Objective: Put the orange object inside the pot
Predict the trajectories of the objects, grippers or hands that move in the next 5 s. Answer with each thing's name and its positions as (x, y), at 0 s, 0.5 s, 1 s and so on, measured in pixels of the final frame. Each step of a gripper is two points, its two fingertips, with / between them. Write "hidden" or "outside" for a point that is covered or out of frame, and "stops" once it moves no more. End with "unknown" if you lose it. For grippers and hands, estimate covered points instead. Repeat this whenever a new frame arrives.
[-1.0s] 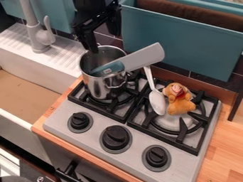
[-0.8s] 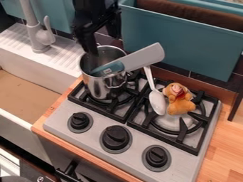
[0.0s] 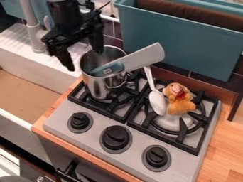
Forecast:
orange plush bear: (179, 99) (179, 99) (179, 99) (179, 99) (179, 99) (179, 99) (179, 99) (179, 100) (180, 101) (176, 107) (168, 117)
robot gripper: (72, 70)/(99, 54) (80, 88)/(112, 72) (116, 113)/(152, 97) (155, 133)/(186, 112) (180, 134)/(205, 112) (181, 116)/(199, 102) (175, 110)/(191, 95) (167, 106)/(184, 90) (168, 104)/(181, 91) (165, 107)/(176, 97) (157, 115)/(169, 104)

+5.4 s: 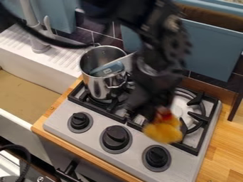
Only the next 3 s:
orange plush bear: (161, 125) (117, 98) (94, 58) (98, 45) (101, 55) (100, 59) (97, 65)
robot gripper: (151, 121)/(163, 109) (106, 95)/(119, 83) (83, 57)/(95, 46) (86, 47)/(96, 37) (90, 57)/(101, 46) (88, 61)/(100, 49) (89, 55)/(105, 37)

